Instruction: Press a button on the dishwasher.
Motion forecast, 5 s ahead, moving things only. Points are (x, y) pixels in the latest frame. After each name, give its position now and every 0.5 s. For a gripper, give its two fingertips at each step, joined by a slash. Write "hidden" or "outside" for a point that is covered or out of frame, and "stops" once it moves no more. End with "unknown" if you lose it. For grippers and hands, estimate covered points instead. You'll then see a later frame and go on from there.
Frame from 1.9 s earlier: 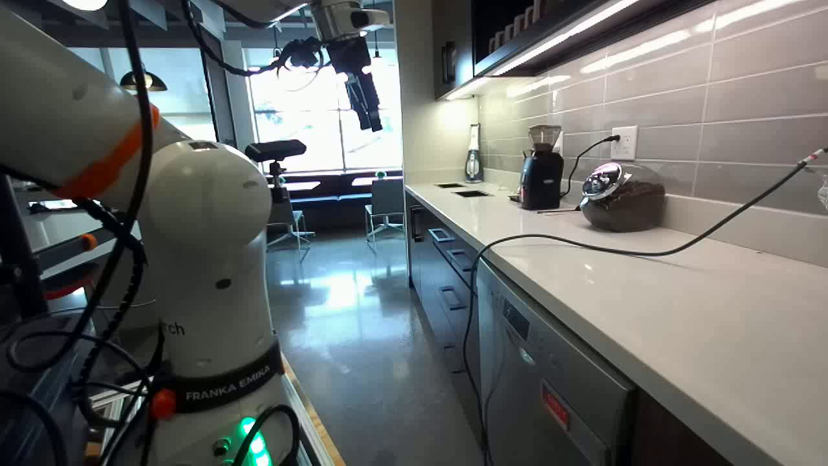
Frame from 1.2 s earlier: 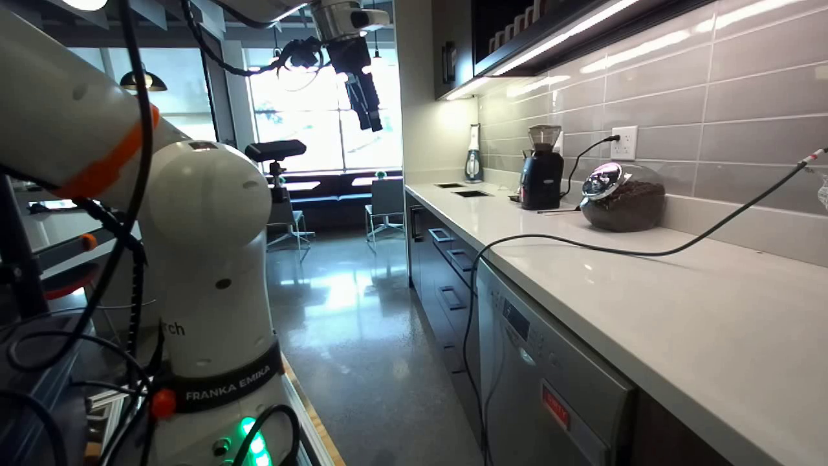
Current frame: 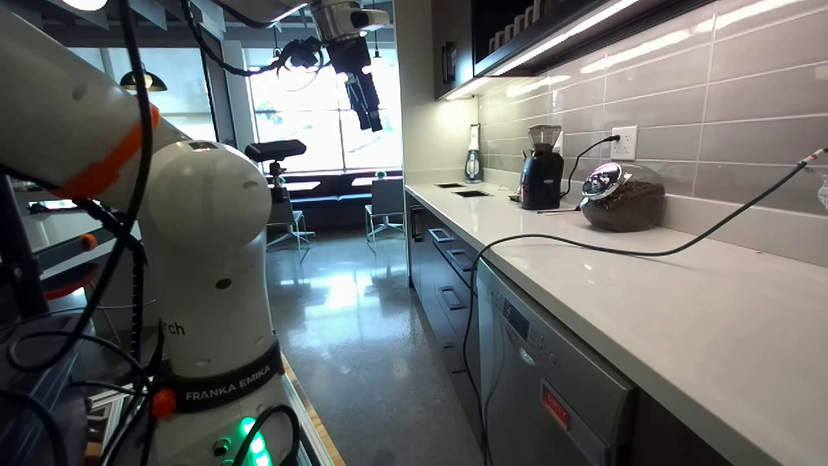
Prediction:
gripper: (380, 132)/(368, 131) (380, 132)/(368, 131) (381, 149)/(368, 148) (388, 209)/(374, 202) (400, 255)/(387, 244) (407, 262)/(394, 250) (415, 268)/(403, 257) (433, 284)/(421, 272) (447, 287)/(433, 274) (457, 298)/(444, 284) (463, 305)/(457, 298)

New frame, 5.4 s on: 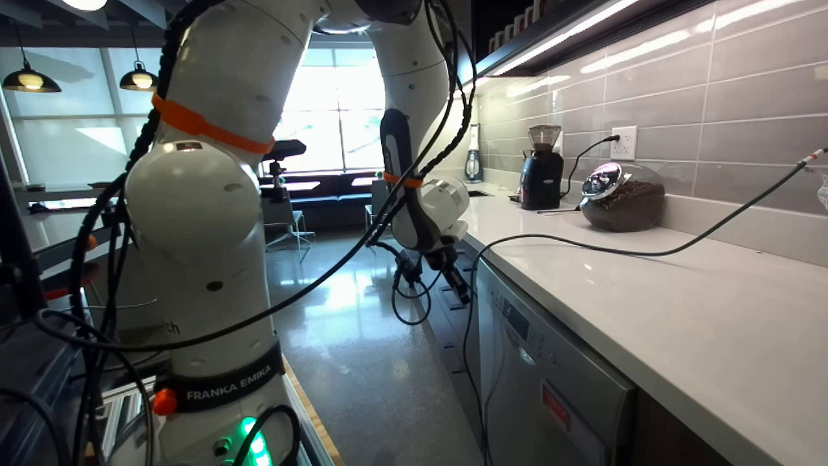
gripper: (467, 302)/(467, 302) (473, 298)/(473, 298) (474, 297)/(474, 297) (474, 297)/(474, 297) (478, 297)/(477, 297) (483, 300)/(483, 299) (486, 299)/(486, 298) (489, 300)/(488, 300) (491, 301)/(491, 301) stops

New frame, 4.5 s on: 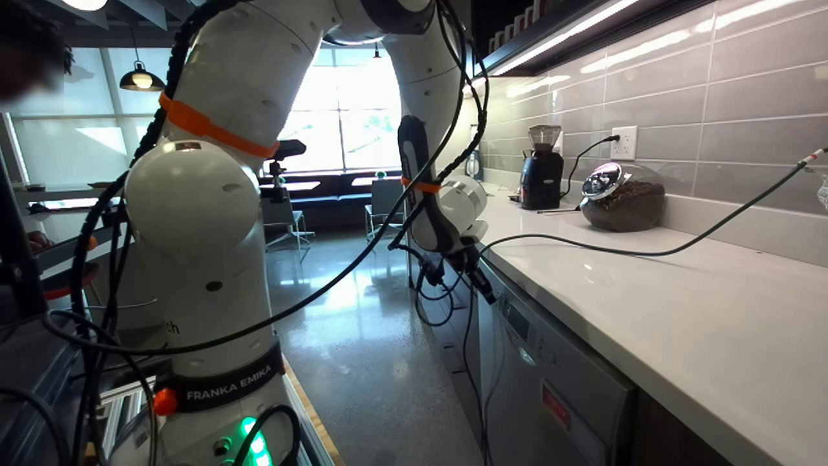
gripper: (493, 302)/(493, 301) (495, 302)/(495, 301) (496, 301)/(496, 301) (496, 301)/(496, 301) (496, 300)/(496, 300) (496, 300)/(496, 300) (495, 303)/(495, 303) (488, 302)/(486, 301) (475, 297)/(460, 290) (459, 292)/(437, 284) (448, 279)/(427, 270)

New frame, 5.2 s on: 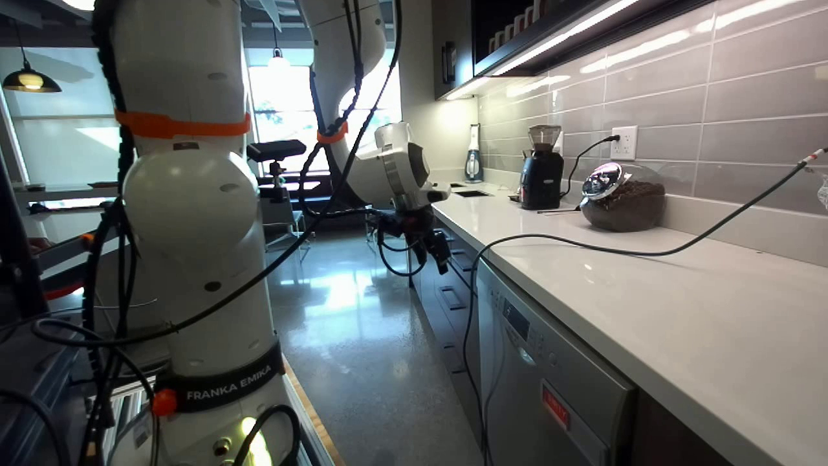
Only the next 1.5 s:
gripper: (444, 273)/(424, 264) (433, 259)/(413, 251) (426, 232)/(407, 228) (427, 221)/(407, 219)

